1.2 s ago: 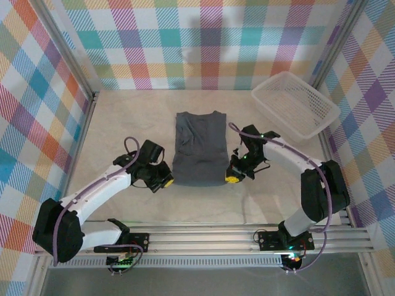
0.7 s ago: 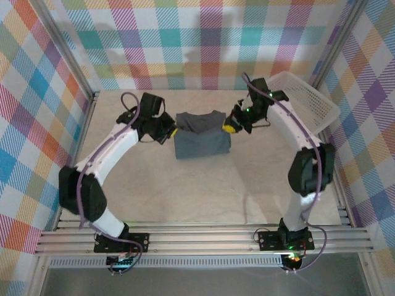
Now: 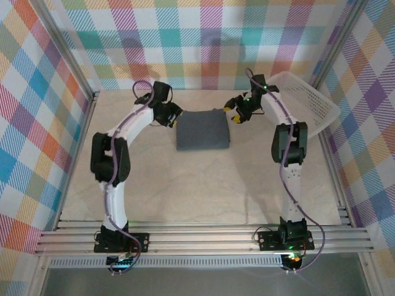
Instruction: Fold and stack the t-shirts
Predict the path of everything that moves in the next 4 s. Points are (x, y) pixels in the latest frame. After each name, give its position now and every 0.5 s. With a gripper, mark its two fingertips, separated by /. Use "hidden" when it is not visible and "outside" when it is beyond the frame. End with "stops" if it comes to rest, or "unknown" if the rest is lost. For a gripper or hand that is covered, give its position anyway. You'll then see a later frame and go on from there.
dark gray t-shirt: (202, 129) (202, 129) (200, 126) (179, 120) (135, 112) (126, 112) stops
robot's left gripper: (176, 121)/(181, 115) (215, 151)/(220, 139) (223, 143)/(225, 140) (198, 134)/(198, 134) (147, 126)/(147, 126) (137, 126)/(137, 126) (123, 132)/(136, 116) (100, 145)/(116, 127) (111, 165)/(132, 157)
robot's right gripper: (224, 111)/(231, 119) (233, 122)/(239, 131) (238, 125)/(245, 134) (239, 120)/(246, 128) (238, 121)/(245, 130) (237, 112)/(243, 120) (238, 104)/(247, 117) (259, 106)/(277, 119) (262, 148)/(283, 150)

